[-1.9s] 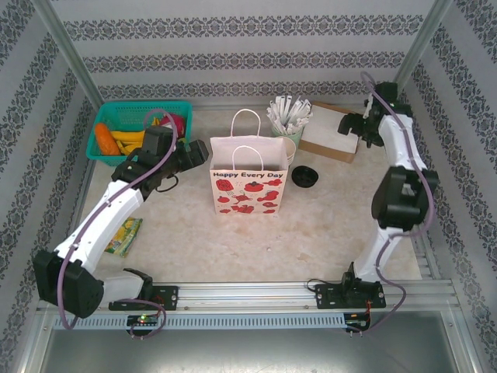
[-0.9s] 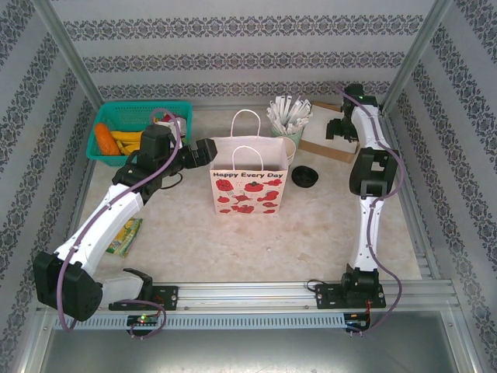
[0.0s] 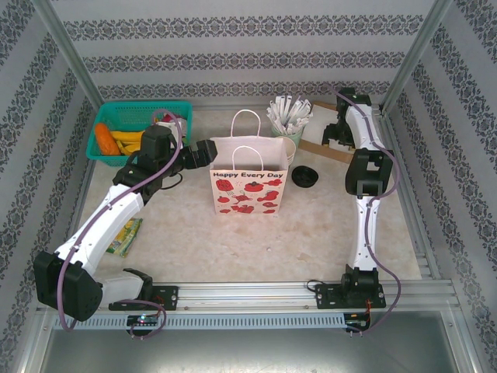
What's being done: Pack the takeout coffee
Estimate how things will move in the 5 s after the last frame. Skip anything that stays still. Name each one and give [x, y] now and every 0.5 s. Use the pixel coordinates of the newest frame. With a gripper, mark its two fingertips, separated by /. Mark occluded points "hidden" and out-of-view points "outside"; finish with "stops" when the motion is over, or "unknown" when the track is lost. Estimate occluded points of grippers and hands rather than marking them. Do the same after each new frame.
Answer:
white paper napkin: [333, 129] [333, 129] [333, 129] [334, 127] [336, 108] [324, 99] [289, 118] [255, 136] [249, 146] [251, 153] [250, 160]
robot's left gripper: [189, 150]/[214, 147] [187, 151]/[213, 148] [187, 150]/[212, 148] [187, 150]/[212, 148] [187, 141]/[213, 145] [207, 126]/[227, 144] [217, 126]/[231, 147] [207, 129]/[226, 147] [186, 132]/[211, 139] [189, 143]/[215, 146] [189, 150]/[215, 149]
robot's right gripper: [330, 146]/[350, 150] [339, 146]/[340, 146] [348, 127]/[349, 127] [350, 136]/[350, 136] [357, 114]/[357, 114] [327, 103]/[328, 102] [284, 113]/[284, 113] [270, 128]/[270, 127] [262, 147]/[262, 146] [254, 150]/[254, 149] [240, 160]/[240, 159]

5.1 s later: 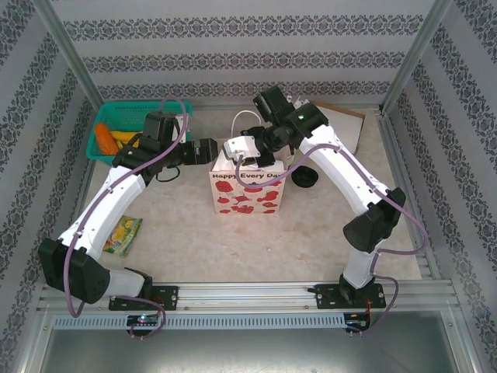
white paper napkin: [250, 161] [247, 163] [248, 158] [247, 158] [247, 162] [244, 172] [238, 176] [237, 178] [242, 179] stops
paper bag with red print: [248, 173] [247, 174] [246, 174] [247, 173] [247, 174] [245, 175] [236, 174] [235, 175] [240, 175] stops
robot's left gripper: [189, 151]/[215, 149] [190, 152]/[216, 151] [198, 140]/[221, 150] [230, 144]/[234, 152] [219, 140]/[230, 155] [206, 142]/[225, 153] [190, 144]/[215, 150] [144, 153]/[174, 143] [171, 178]/[197, 166] [164, 178]/[191, 166] [111, 187]/[138, 177]
robot's right gripper: [240, 161]/[239, 160] [238, 161]/[238, 161] [242, 150]/[242, 149] [243, 152]/[243, 151] [244, 152]/[244, 152] [242, 174]/[237, 161] [257, 167]/[249, 136] [275, 133]/[295, 105] [322, 117]/[356, 119] [351, 148]/[381, 159] [338, 173]/[364, 180]

